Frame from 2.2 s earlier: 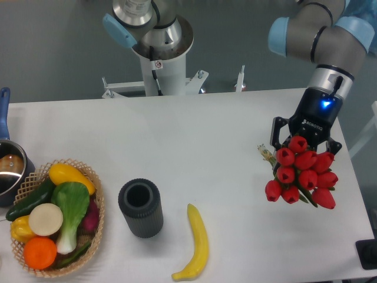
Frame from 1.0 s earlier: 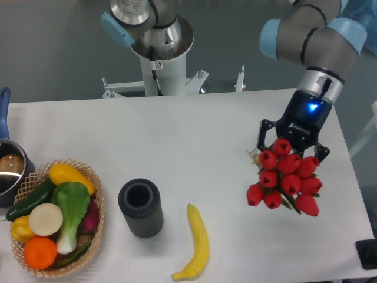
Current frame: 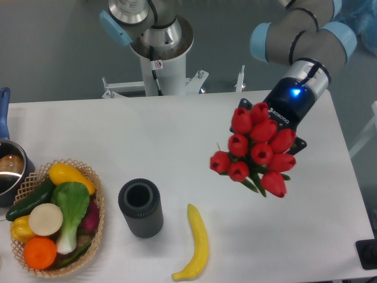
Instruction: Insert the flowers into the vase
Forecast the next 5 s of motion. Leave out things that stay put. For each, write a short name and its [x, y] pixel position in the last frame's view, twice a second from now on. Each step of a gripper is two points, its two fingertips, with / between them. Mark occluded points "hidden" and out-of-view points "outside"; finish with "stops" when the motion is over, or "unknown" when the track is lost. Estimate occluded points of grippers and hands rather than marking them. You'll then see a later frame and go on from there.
bouquet of red tulips: [254, 150] [226, 152] [198, 154] [178, 155] [168, 152] [154, 151] [141, 158] [135, 165] [132, 172] [130, 176] [131, 179]
gripper: [253, 171]/[230, 155] [229, 169]/[206, 149] [193, 177]/[172, 156] [184, 180]/[164, 158] [175, 174]/[155, 150] [157, 176]/[139, 151] [147, 185]/[131, 159] [136, 191]/[121, 165] [133, 197]/[118, 171] [134, 200]/[120, 174] [133, 202]/[120, 178]

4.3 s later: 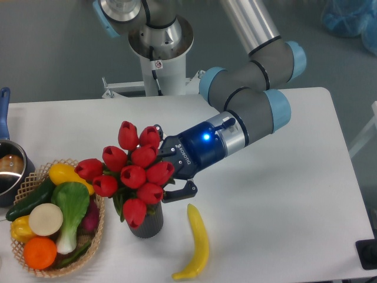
bouquet of red tulips: [130, 175] [131, 178] [131, 181] [131, 184] [131, 187] [130, 190] [130, 192] [131, 193] [131, 193] [132, 192] [135, 190]
gripper: [133, 199]/[119, 173] [133, 201]/[120, 177] [134, 203]/[121, 179] [134, 204]/[121, 181] [134, 205]/[121, 182] [132, 209]/[120, 186] [133, 212]/[121, 190] [133, 211]/[121, 189] [134, 210]/[122, 188] [133, 209]/[122, 188] [139, 211]/[123, 183]

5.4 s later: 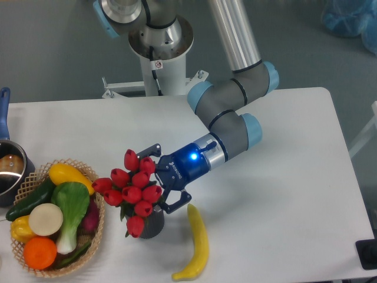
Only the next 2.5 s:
gripper: [143, 211]/[125, 180] [149, 211]/[128, 177] [167, 203]/[143, 172] [224, 189]/[193, 165] [284, 152]/[248, 140] [305, 125]/[271, 114]

